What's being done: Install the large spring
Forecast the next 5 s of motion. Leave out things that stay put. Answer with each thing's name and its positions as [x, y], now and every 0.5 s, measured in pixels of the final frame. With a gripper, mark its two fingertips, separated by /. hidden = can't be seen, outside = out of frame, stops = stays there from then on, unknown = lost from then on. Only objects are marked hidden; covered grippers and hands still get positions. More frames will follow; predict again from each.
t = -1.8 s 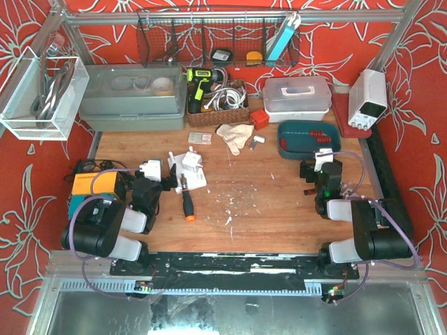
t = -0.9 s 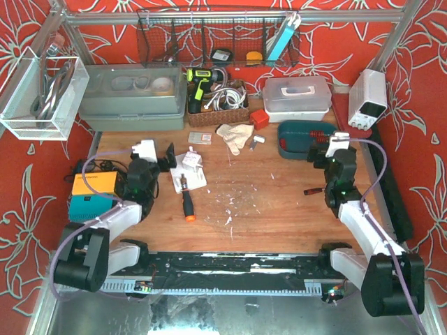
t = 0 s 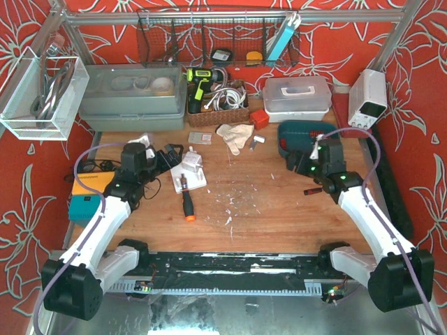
black and orange screwdriver: [187, 200] [187, 200] [187, 200] [187, 200] [187, 200] [186, 201] [185, 195] [185, 185] [217, 159] [231, 142] [234, 138]
robot's left gripper: [164, 158]/[182, 148] [170, 180]/[191, 172] [177, 203]/[192, 199] [182, 204]/[196, 201] [184, 205]/[195, 203] [183, 205]/[193, 203] [182, 200]/[191, 198] [182, 190]/[192, 189] [212, 164]/[221, 168] [236, 143]/[242, 151] [231, 135]/[236, 142]
robot's right gripper: [286, 157]/[308, 163] [246, 181]/[267, 172] [247, 186]/[268, 176] [248, 184]/[270, 175] [249, 184]/[271, 174] [249, 184]/[271, 174] [250, 183]/[273, 174] [251, 183]/[273, 174] [253, 181]/[276, 171] [261, 178]/[284, 169] [266, 177]/[291, 169]

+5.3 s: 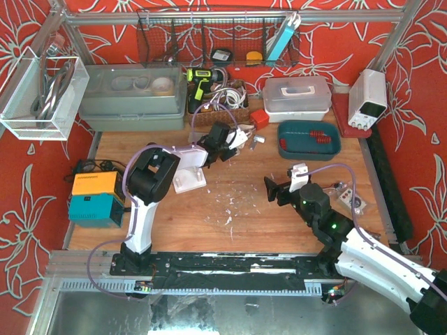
robot's left gripper: [229, 139]/[234, 147] [226, 124]/[241, 141] [205, 122]/[230, 130] [186, 148]/[204, 150] [181, 153]/[201, 156] [182, 157]/[201, 160] [185, 159]/[199, 161] [186, 153]/[201, 155] [164, 130]/[180, 128] [140, 152]/[153, 143] [135, 157]/[145, 146]
robot's right gripper: [265, 178]/[290, 170] [265, 178]/[291, 171] [253, 162]/[279, 155] [246, 181]/[268, 171] [245, 179]/[267, 169] [245, 179]/[267, 169] [245, 178]/[268, 168] [247, 178]/[270, 168] stops

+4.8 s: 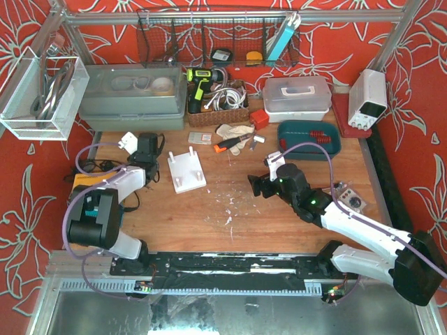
robot's left gripper: [136, 154]/[147, 144] [132, 159]/[142, 148] [130, 153]/[145, 136] [175, 144]/[197, 138] [218, 172]/[238, 182] [207, 176]/[229, 188] [206, 174]/[228, 186] [205, 173]/[227, 185] [202, 171]/[224, 183] stops
robot's right gripper: [249, 176]/[272, 167] [249, 176]/[273, 166] [252, 173]/[276, 164] [272, 163]/[299, 163] [308, 137]/[323, 146] [321, 136]/[329, 143] [321, 133]/[328, 139] [320, 137]/[327, 144] [320, 140]/[326, 147] [319, 141]/[324, 146] [319, 134]/[325, 139]

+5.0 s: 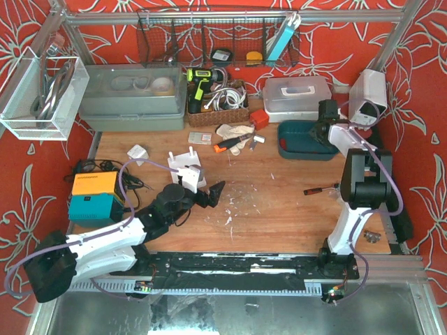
large red spring: hidden [307, 131] [275, 147] [251, 159] [239, 166] [237, 168] [235, 168] [229, 167] [195, 161] hidden hidden
robot's left gripper: [202, 171]/[224, 182] [200, 170]/[222, 180] [212, 167]/[231, 172] [218, 148]/[228, 149] [228, 158]/[239, 160] [233, 163]/[241, 164] [235, 164]/[239, 164] [229, 164]/[233, 165] [191, 154]/[199, 154] [168, 152]/[176, 150] [166, 145]/[173, 143]
robot's right gripper: [319, 135]/[325, 139] [300, 140]/[308, 142] [270, 155]/[278, 153] [247, 166]/[255, 161] [237, 171]/[244, 165] [235, 173]/[242, 166] [234, 173]/[240, 166] [230, 175]/[246, 161] [250, 165]/[277, 155] [264, 162]/[292, 158] [265, 162]/[293, 159]

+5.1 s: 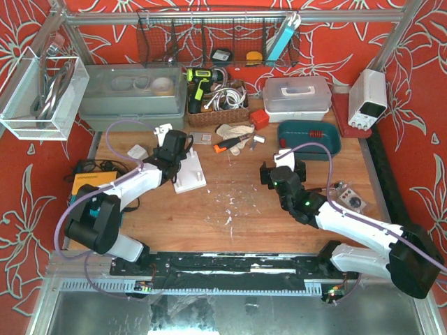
robot's left gripper: [165, 145]/[173, 143] [165, 146]/[172, 144] [164, 144]/[172, 142] [165, 146]/[172, 144] [165, 150]/[172, 147] [165, 155]/[176, 152] [168, 146]/[190, 140] [205, 165]/[227, 172] [204, 169]/[226, 179] stops
robot's right gripper: [265, 162]/[293, 159] [265, 163]/[293, 159] [266, 162]/[293, 159] [265, 163]/[293, 159] [265, 163]/[293, 160] [265, 164]/[292, 160] [279, 158]/[306, 160] [305, 134]/[323, 143] [316, 138]/[323, 146] [312, 130]/[317, 139] [313, 131]/[318, 140]

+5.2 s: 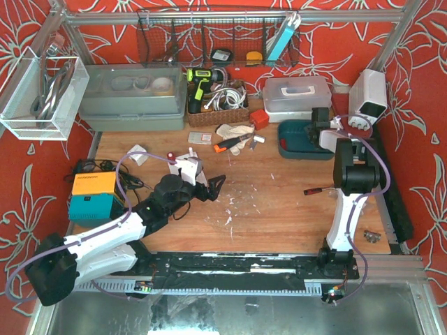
large red spring: hidden hidden hidden hidden [304, 128] [276, 135] [253, 146] [240, 154] [239, 156] stops
short red spring: [283, 144] [293, 144] [293, 144] [288, 145] [286, 145] hidden hidden [286, 145] stops
robot's left gripper: [203, 167]/[224, 176] [202, 166]/[224, 176] [202, 166]/[224, 176] [201, 166]/[223, 175] [197, 167]/[220, 174] [213, 158]/[228, 161] [221, 135]/[234, 137] [233, 147]/[244, 148] [236, 149]/[245, 149] [237, 152]/[241, 152] [230, 150]/[235, 151]
robot's right gripper: [314, 130]/[318, 139] [315, 132]/[319, 137] [315, 129]/[321, 134] [312, 131]/[319, 135] [301, 130]/[308, 132] [273, 141]/[280, 140] [250, 155]/[257, 150] [240, 163]/[246, 157] [238, 164]/[245, 158] [238, 165]/[244, 158] [235, 168]/[254, 151]

